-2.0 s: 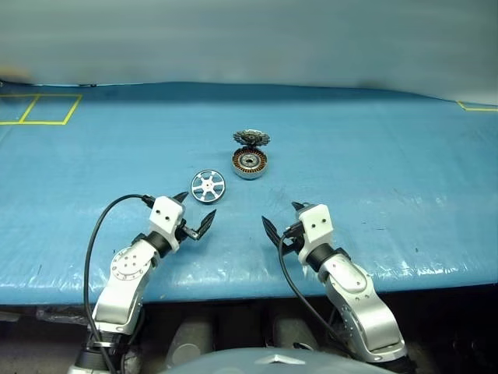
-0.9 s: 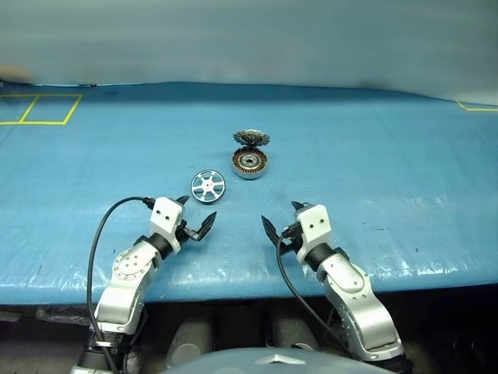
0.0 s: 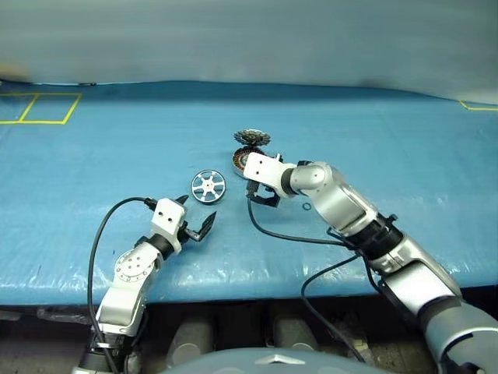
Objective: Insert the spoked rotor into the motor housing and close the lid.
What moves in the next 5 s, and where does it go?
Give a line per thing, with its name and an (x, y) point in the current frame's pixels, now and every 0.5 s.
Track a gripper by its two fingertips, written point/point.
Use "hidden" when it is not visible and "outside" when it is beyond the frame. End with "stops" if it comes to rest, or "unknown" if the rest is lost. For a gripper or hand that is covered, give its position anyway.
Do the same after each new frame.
motor housing with copper coils: (250, 163) (249, 162) (247, 162) (247, 163) (251, 193) (250, 203) stops
round motor lid: (251, 138) (250, 137) (249, 137) (249, 139) (258, 171) (255, 182) stops
small dark washer ring: (307, 206) (306, 206) (306, 206) (306, 206) hidden (308, 207) (308, 207) (306, 206) (306, 206) (306, 206) (266, 210)
left gripper: (188, 196)/(216, 210) (193, 200)/(221, 217) (195, 203)/(223, 220) (195, 203)/(223, 221) (196, 203)/(225, 220) (198, 203)/(226, 220) (199, 201)/(227, 219) stops
right gripper: (248, 196)/(272, 161) (245, 188)/(265, 154) (240, 185)/(259, 151) (244, 177)/(253, 158) (245, 211)/(256, 190) (241, 226)/(257, 200) (246, 231)/(275, 205) (287, 219)/(318, 212) (290, 204)/(320, 203) (300, 207)/(310, 205) (262, 216)/(271, 207)

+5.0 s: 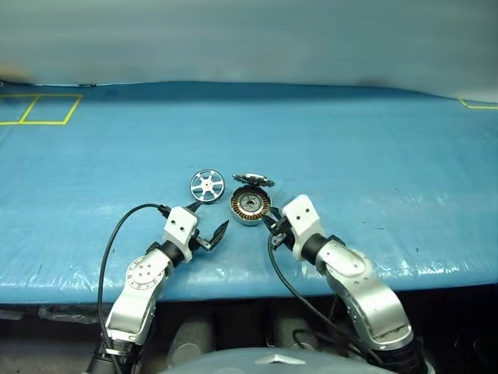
small dark washer ring: (266, 210) (256, 205) (251, 203) stops
left gripper: (202, 202)/(229, 221) (207, 205)/(234, 224) (210, 208)/(236, 227) (211, 209)/(237, 229) (211, 209)/(237, 229) (211, 209)/(237, 229) (212, 210)/(238, 230) stops
right gripper: (262, 216)/(271, 207) (254, 209)/(261, 202) (250, 206)/(256, 200) (248, 206)/(255, 200) (247, 207)/(255, 200) (249, 206)/(255, 199) (248, 206)/(254, 199) (246, 206)/(253, 199) (247, 206)/(254, 199) (248, 208)/(254, 200) (245, 201)/(249, 197)

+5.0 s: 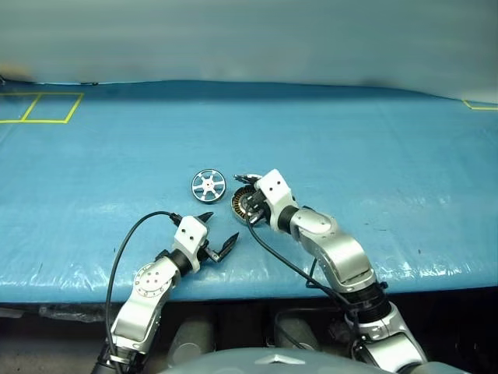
spoked rotor: (208, 186) (208, 186) (208, 186) (208, 186) (208, 186) (207, 185) (207, 185) (206, 181) (203, 209) (225, 215) (250, 198)
left gripper: (214, 212)/(239, 232) (214, 212)/(239, 232) (207, 198)/(232, 218) (200, 173)/(221, 191) (206, 166)/(215, 184) (207, 176)/(210, 190) (209, 185)/(205, 195) (209, 179)/(205, 188) (204, 201)/(199, 214) (224, 207)/(220, 220) (246, 190)/(243, 204)
right gripper: (245, 201)/(249, 197) (248, 203)/(251, 199) (252, 212)/(254, 208) (259, 228)/(262, 225) (261, 231)/(264, 228) (262, 233)/(265, 230) (263, 235)/(266, 232) (264, 236)/(267, 233) (266, 238)/(269, 235) (271, 236)/(274, 233) (273, 236)/(276, 234)

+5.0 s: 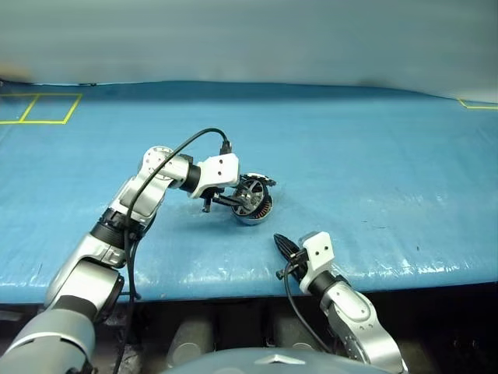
left gripper: (246, 190)/(243, 204) (249, 189)/(248, 202) (247, 189)/(244, 201) (244, 187)/(241, 199) (245, 188)/(242, 206) (240, 224)/(240, 228) (228, 226)/(231, 229) (230, 236)/(233, 238) (231, 238)/(233, 240) (231, 237)/(234, 239) (232, 233)/(235, 236)
right gripper: (273, 236)/(276, 234) (273, 237)/(276, 234) (273, 240)/(276, 238) (271, 240)/(275, 238) (271, 238)/(274, 236) (272, 232)/(275, 230) (261, 204)/(264, 201) (255, 199)/(258, 196) (252, 199)/(256, 196) (248, 204)/(252, 200) (256, 193)/(260, 189)

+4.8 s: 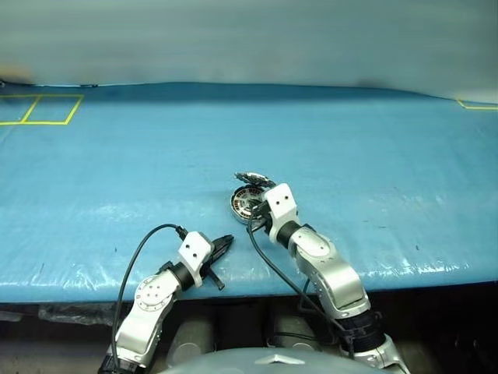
round motor lid: (255, 180) (255, 181) (254, 182) (249, 203) stops
right gripper: (249, 204)/(253, 200) (267, 177)/(271, 172) (261, 163)/(265, 159) (248, 198)/(251, 194) (248, 200)/(254, 194) (242, 201)/(259, 187) (238, 206)/(259, 187) (237, 209)/(255, 189) stops

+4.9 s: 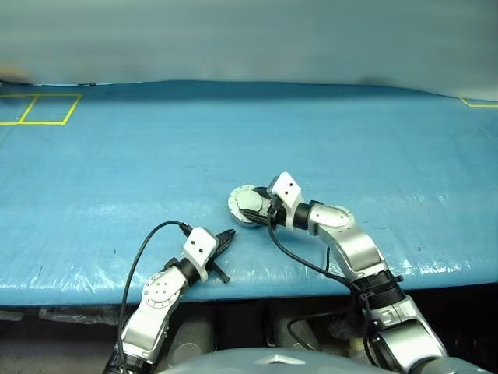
left gripper: (233, 229)/(236, 231) (233, 229)/(236, 232) (233, 229)/(237, 232) (233, 229)/(237, 232) (233, 229)/(237, 232) (234, 229)/(237, 232) (232, 223)/(235, 226) (232, 196)/(235, 198) (234, 183)/(237, 185) (237, 188)/(240, 190) (241, 191)/(244, 194)
right gripper: (239, 210)/(252, 189) (238, 210)/(251, 189) (239, 210)/(252, 189) (240, 209)/(253, 188) (238, 208)/(252, 187) (238, 207)/(252, 186) (239, 205)/(253, 185) (239, 204)/(253, 185) (240, 205)/(254, 185) (242, 208)/(259, 188) (251, 210)/(274, 199)

